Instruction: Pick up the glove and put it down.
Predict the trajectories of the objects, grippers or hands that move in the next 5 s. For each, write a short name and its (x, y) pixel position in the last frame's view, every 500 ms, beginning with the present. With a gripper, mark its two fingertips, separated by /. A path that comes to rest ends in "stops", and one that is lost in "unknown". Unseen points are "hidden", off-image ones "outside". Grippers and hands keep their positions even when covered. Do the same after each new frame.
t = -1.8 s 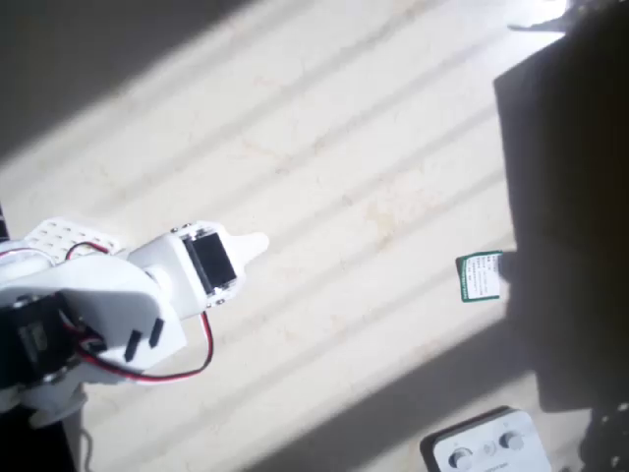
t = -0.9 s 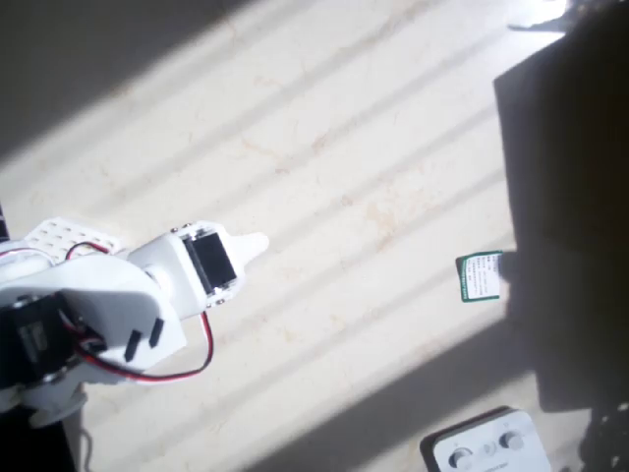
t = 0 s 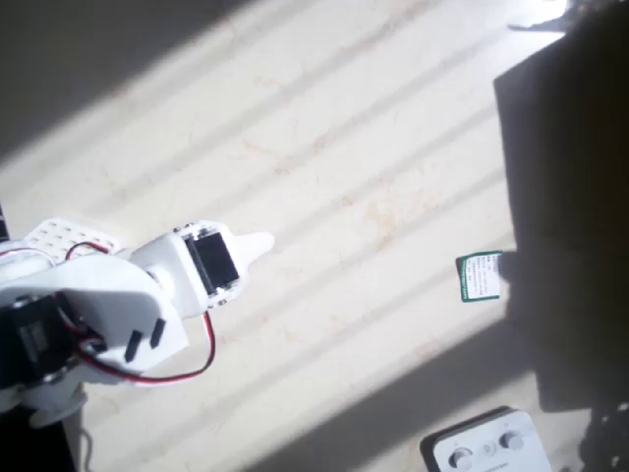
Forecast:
off-white knitted glove: hidden hidden hidden hidden hidden hidden hidden hidden hidden (498, 30) (584, 205)
gripper: (262, 243)/(263, 243) (274, 244)/(274, 244) (394, 135)/(394, 135) outside outside outside outside outside outside outside (556, 248)/(564, 246)

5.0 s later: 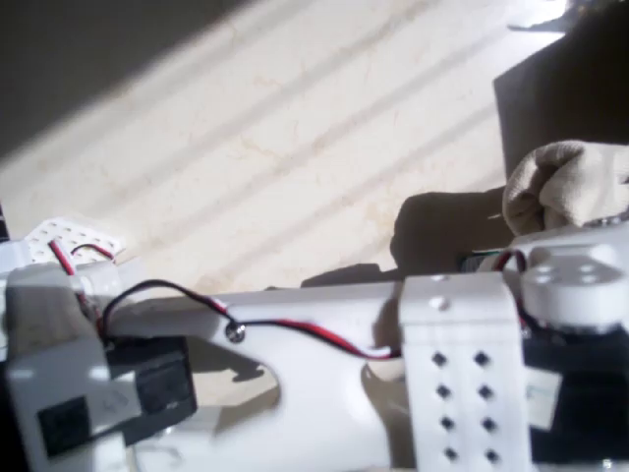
off-white knitted glove: (584, 205) (531, 294) (514, 290) hidden hidden (511, 293) stops
gripper: (556, 248)/(564, 246) (515, 326)/(521, 325) (480, 313)/(485, 312) (456, 310)/(497, 302) (523, 279)/(583, 264) (503, 141)/(558, 114) (470, 148)/(506, 129) (483, 143)/(483, 143) (484, 143)/(484, 143) (542, 150)/(542, 149) (405, 199)/(405, 199)

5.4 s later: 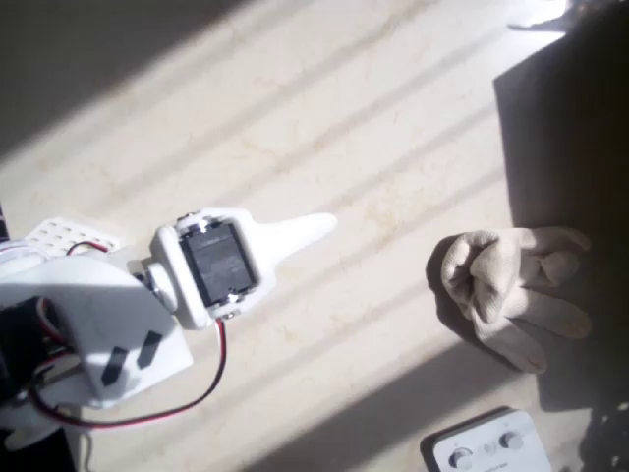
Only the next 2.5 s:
gripper: (332, 220)/(332, 220) (319, 220)/(319, 220) (318, 220)/(318, 220) (268, 233)/(268, 233) stops

